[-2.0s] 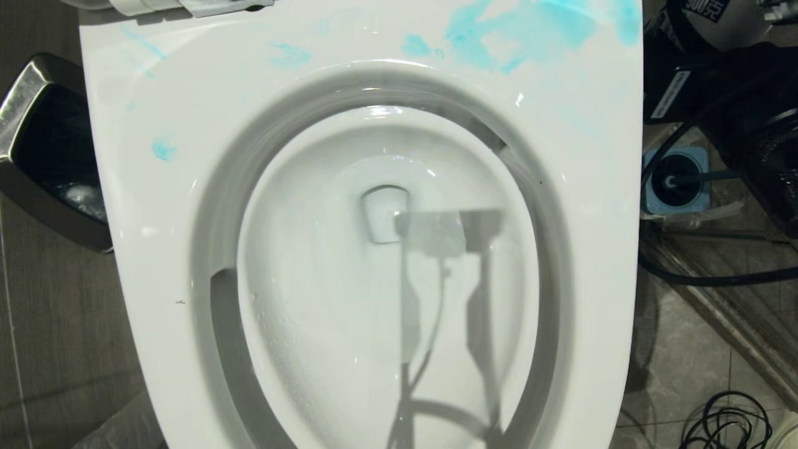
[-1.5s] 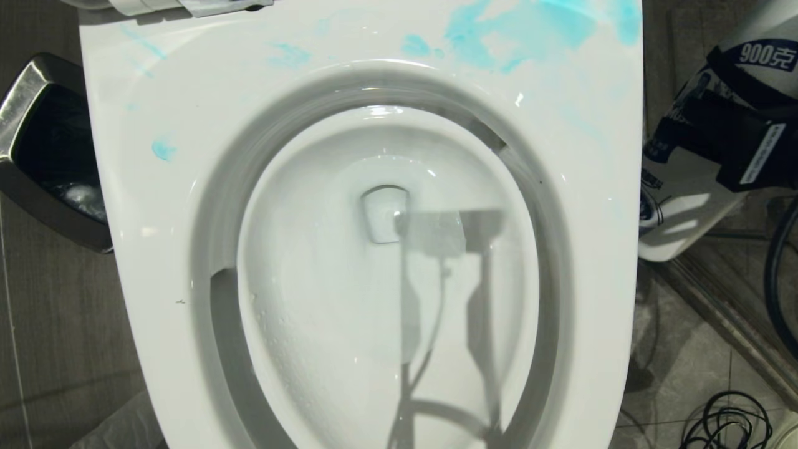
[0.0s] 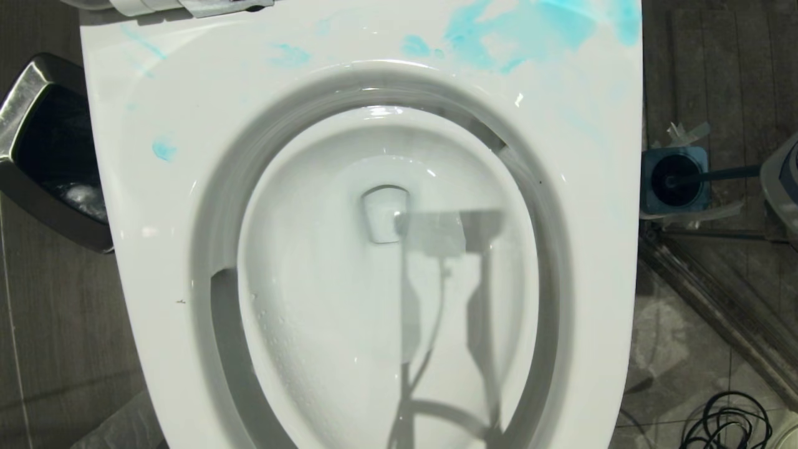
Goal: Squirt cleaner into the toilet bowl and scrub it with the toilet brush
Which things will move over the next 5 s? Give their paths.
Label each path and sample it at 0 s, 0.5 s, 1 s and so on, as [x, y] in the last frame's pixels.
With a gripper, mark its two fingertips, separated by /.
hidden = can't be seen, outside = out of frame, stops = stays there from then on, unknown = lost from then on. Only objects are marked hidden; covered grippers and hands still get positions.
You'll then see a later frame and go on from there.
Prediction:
white cleaner bottle with orange cap: [788, 185] [789, 164] [790, 143] [781, 157] [768, 172] [754, 181] [740, 191] [686, 169] [606, 126] [543, 123] [489, 118]
blue toilet brush: [721, 176] [704, 185] [688, 193] [658, 208] [635, 222] [618, 233] [601, 244] [594, 250] stops
robot's right gripper: outside outside outside outside outside [778, 145]/outside [702, 190]/[754, 147] [645, 207]/[684, 164] [579, 152]/[608, 108] [529, 142]/[539, 99] [481, 126]/[478, 86]

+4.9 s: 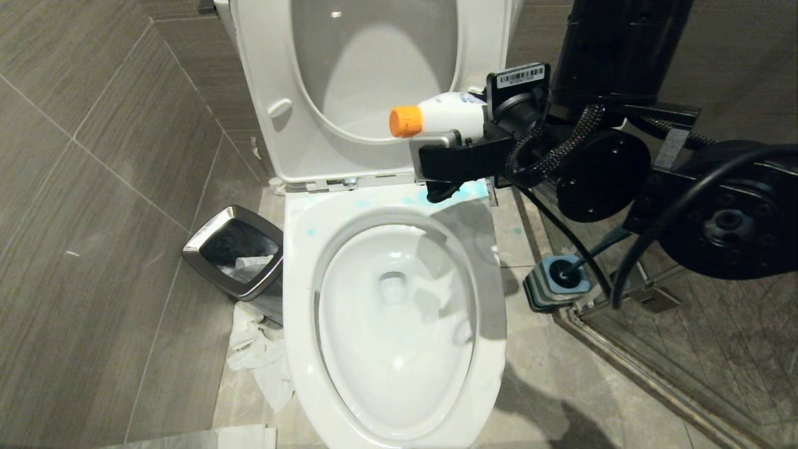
white cleaner bottle with orange cap: [489, 120] [488, 108] [474, 97] [478, 89] [481, 80] [473, 80] [466, 81] [465, 83] [469, 84] stops
robot's right gripper: [486, 128]/[485, 87] [461, 123]/[448, 88] [458, 114]/[440, 83] [457, 110]/[435, 82] [456, 111]/[434, 84] [446, 112]/[421, 86] [443, 116]/[415, 93] [448, 118]/[419, 96] [450, 121]/[421, 100] stops

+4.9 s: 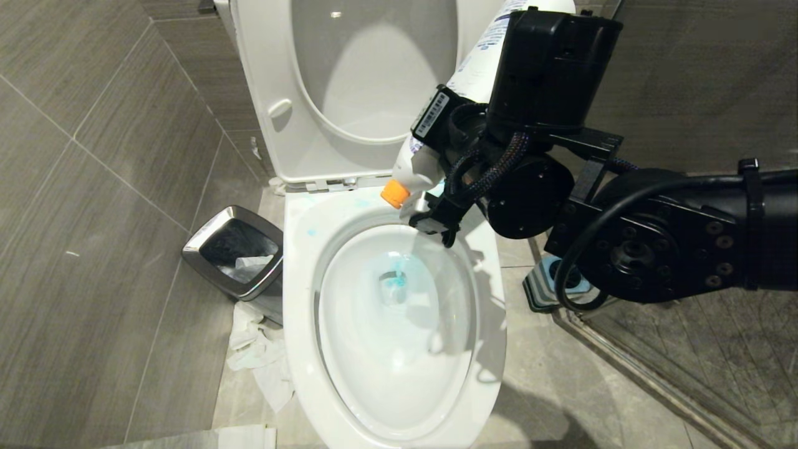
white cleaner bottle with orange cap: [475, 85] [477, 84] [483, 91] [484, 84] [490, 50] [571, 64] [676, 42] [704, 41] [665, 64] [683, 61] [636, 69]
robot's right gripper: [456, 122]/[427, 100] [457, 121]/[428, 98] [456, 122]/[432, 93] [459, 98]/[451, 52] [460, 68]/[484, 18] [499, 5]/outside outside outside outside outside [609, 30]/[648, 22]

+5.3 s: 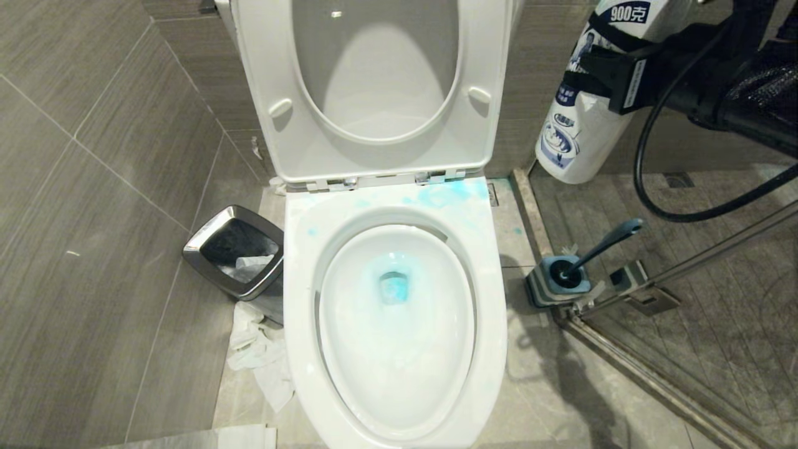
white cleaner bottle with orange cap: [605, 75] [612, 105] [591, 112] [574, 128] [563, 132] [558, 120] [553, 103] [559, 81] [576, 45] [585, 31] hidden
blue toilet brush: [592, 252] [592, 252] [592, 252] [592, 252] [601, 245] [619, 232] [644, 217] hidden hidden hidden hidden
robot's right gripper: [587, 56]/[620, 45] [589, 101]/[619, 92] [577, 104]/[604, 98] [561, 122]/[586, 116] [544, 138]/[568, 131] [545, 113]/[570, 106] [530, 107]/[554, 100] [517, 93]/[541, 85] [518, 84]/[542, 75] [521, 72]/[546, 62] [535, 76]/[561, 66]

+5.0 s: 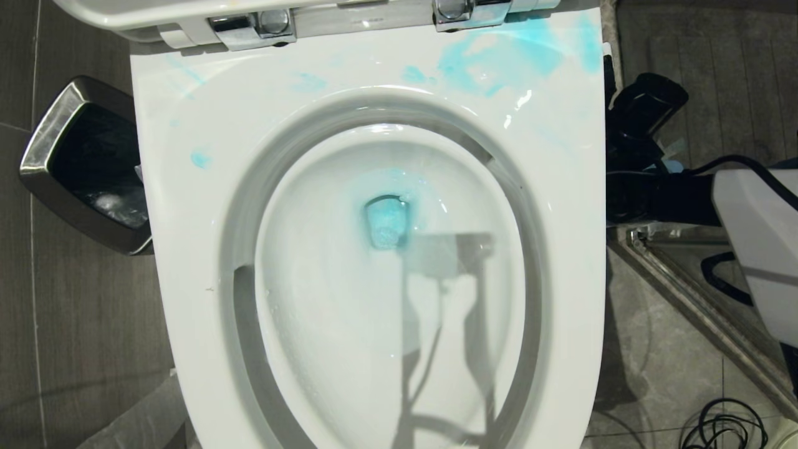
robot's right gripper: [535, 76]/[561, 66] [535, 82]/[560, 72] [534, 83]/[560, 74] [531, 84]/[563, 72] [524, 84]/[574, 66] [522, 107]/[576, 87] [553, 134]/[619, 109] [621, 130]/[656, 118] [671, 89]/[673, 89] [682, 129]/[683, 129] [685, 263]/[686, 263]

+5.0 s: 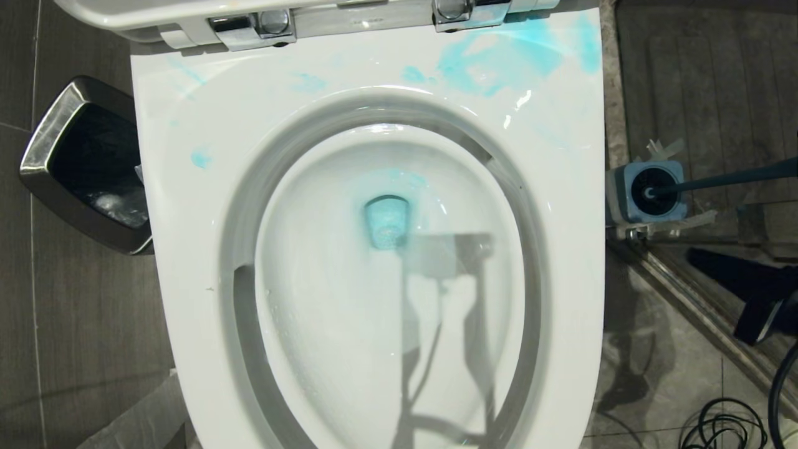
blue toilet brush: [711, 182] [711, 182] [711, 182] [711, 182] [711, 182] [711, 182] [713, 170] [713, 164] [716, 151] stops
robot's right gripper: [685, 263]/[686, 263] [706, 300]/[707, 299] [694, 299]/[710, 296] [670, 255]/[725, 243] [663, 217]/[734, 201] [660, 185]/[739, 165] [667, 142]/[753, 118] [684, 132]/[724, 119] [687, 147]/[700, 142] [696, 160]/[708, 156] [721, 133]/[733, 130]

